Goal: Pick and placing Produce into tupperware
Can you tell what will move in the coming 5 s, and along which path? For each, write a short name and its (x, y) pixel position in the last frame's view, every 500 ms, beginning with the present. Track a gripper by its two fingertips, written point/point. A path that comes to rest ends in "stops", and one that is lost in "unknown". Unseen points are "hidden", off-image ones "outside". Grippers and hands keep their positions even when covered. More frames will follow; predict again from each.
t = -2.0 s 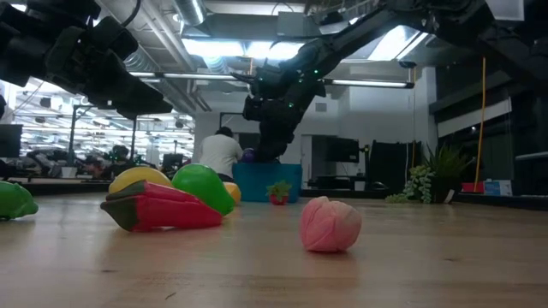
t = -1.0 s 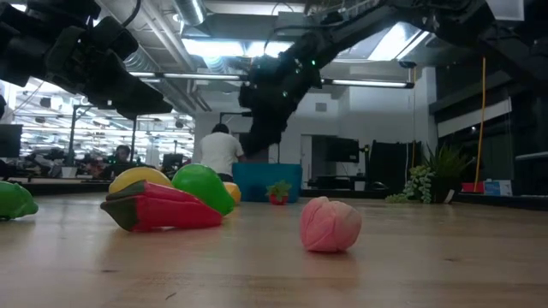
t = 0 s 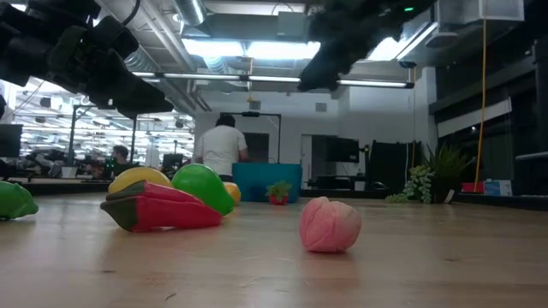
robot's left gripper: (173, 108)/(165, 98) (173, 106)/(165, 97) (172, 106)/(163, 95) (160, 35)/(137, 10) (142, 70)/(122, 47) (117, 42)/(100, 14) (72, 15)/outside outside outside outside/(9, 101) outside
robot's right gripper: (300, 83)/(299, 93) (338, 65)/(332, 75) (374, 66)/(363, 78) (379, 63)/(366, 75) (379, 62)/(366, 76) (386, 55)/(371, 70) (404, 41)/(383, 60) (430, 19)/(402, 43) (449, 6)/(416, 33) (450, 7)/(417, 33) (451, 20)/(417, 44)

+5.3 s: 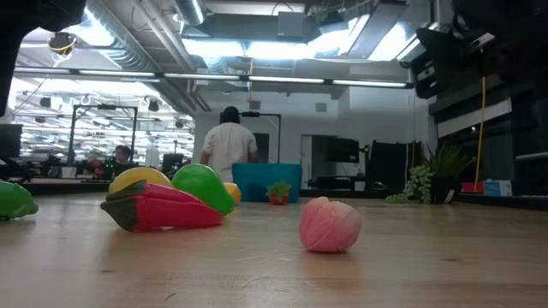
green toy pea pod: (5, 200) (5, 200) (5, 200) (6, 200) (12, 199) (34, 180) (100, 99) (160, 34) (204, 31) (234, 53) (244, 73)
robot's left gripper: outside outside outside outside outside outside/(1, 199) (115, 96)/(118, 86) (159, 56)/(162, 47) (216, 41)/(214, 25) (243, 71)/(240, 61) (251, 85)/(249, 77)
robot's right gripper: (456, 17)/(421, 42) (468, 10)/(429, 36) (468, 10)/(429, 36) (468, 10)/(429, 36) (468, 10)/(429, 36) (468, 10)/(429, 37) (468, 10)/(429, 37) (468, 11)/(429, 37) (468, 11)/(429, 37) (468, 12)/(429, 38) (468, 16)/(429, 35)

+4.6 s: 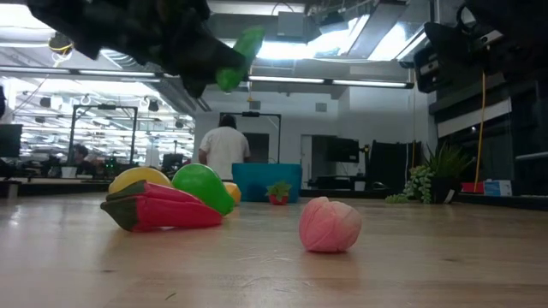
green toy pea pod: (240, 59) (245, 76) (241, 95) (253, 117) (266, 139) (263, 159) (261, 167) hidden hidden hidden hidden
robot's left gripper: (247, 74)/(245, 64) (251, 87)/(249, 80) (244, 109)/(244, 103) (255, 128)/(258, 123) (264, 154)/(270, 151) (258, 169)/(265, 167) (255, 172)/(264, 171) (257, 172)/(267, 170) (266, 139)/(274, 138) (274, 73)/(280, 71) (224, 60)/(228, 56)
robot's right gripper: (468, 14)/(429, 37) (468, 16)/(429, 35) (424, 36)/(398, 51) (415, 41)/(392, 55) (416, 47)/(392, 61) (416, 58)/(393, 71) (417, 60)/(393, 73) (417, 60)/(393, 73) (417, 61)/(393, 73) (417, 61)/(394, 75) (417, 50)/(394, 66)

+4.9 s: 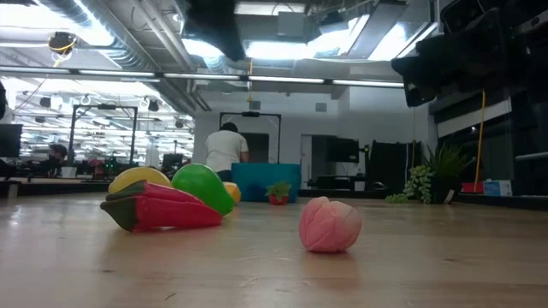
robot's left gripper: (238, 60)/(242, 58) (199, 63)/(196, 56) (190, 66)/(185, 60) (181, 74)/(178, 71) (169, 103)/(168, 103) (169, 104)/(167, 103) stops
robot's right gripper: (417, 57)/(394, 72) (406, 22)/(384, 40) outside/(364, 20) (314, 80)/(308, 93) (337, 74)/(328, 99) (331, 64)/(318, 93) (340, 134)/(318, 149) (331, 198)/(308, 194) (335, 250)/(311, 236) (339, 253)/(314, 237) (332, 248)/(321, 241)

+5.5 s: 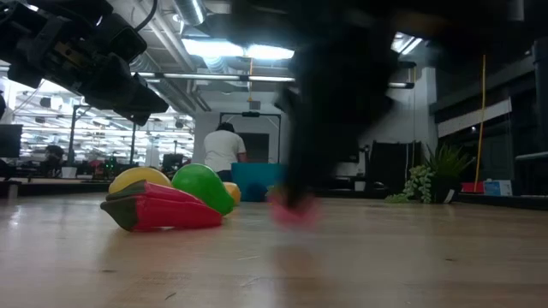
pink toy cabbage: (294, 206) (255, 88) (305, 79) (334, 84) (314, 105) (303, 106) (301, 102) (282, 121) (264, 139) (265, 146) (268, 159)
robot's right gripper: (285, 217)/(282, 215) (254, 82)/(255, 82) (311, 42)/(313, 42) (339, 93)/(341, 92) (310, 112)/(313, 112) (301, 110)/(301, 111) (305, 106)/(305, 107) (278, 126)/(277, 127) (262, 145)/(262, 147) (264, 142)/(264, 143) (265, 169)/(265, 170)

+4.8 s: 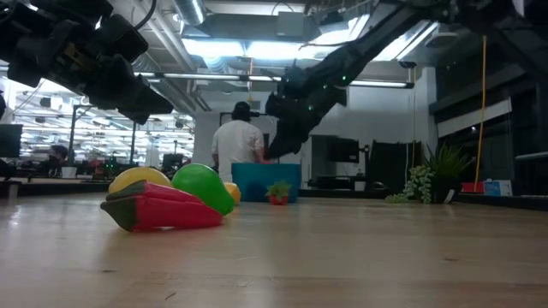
robot's left gripper: (172, 109)/(170, 107) (172, 109)/(170, 107) (171, 109)/(171, 108) (171, 110)/(170, 109) (172, 110)/(169, 108) (177, 111)/(174, 109) (179, 106)/(178, 105) (181, 107)/(181, 106) (188, 111)/(186, 104) (190, 109)/(187, 103) (209, 110)/(204, 108)
robot's right gripper: (265, 162)/(265, 163) (264, 171)/(264, 172) (256, 164)/(256, 168) (255, 160)/(257, 164) (266, 136)/(268, 142) (294, 88)/(294, 96) (350, 42)/(345, 53) (384, 17)/(373, 31) (389, 11)/(376, 27) (389, 12)/(376, 27) (390, 18)/(377, 34)

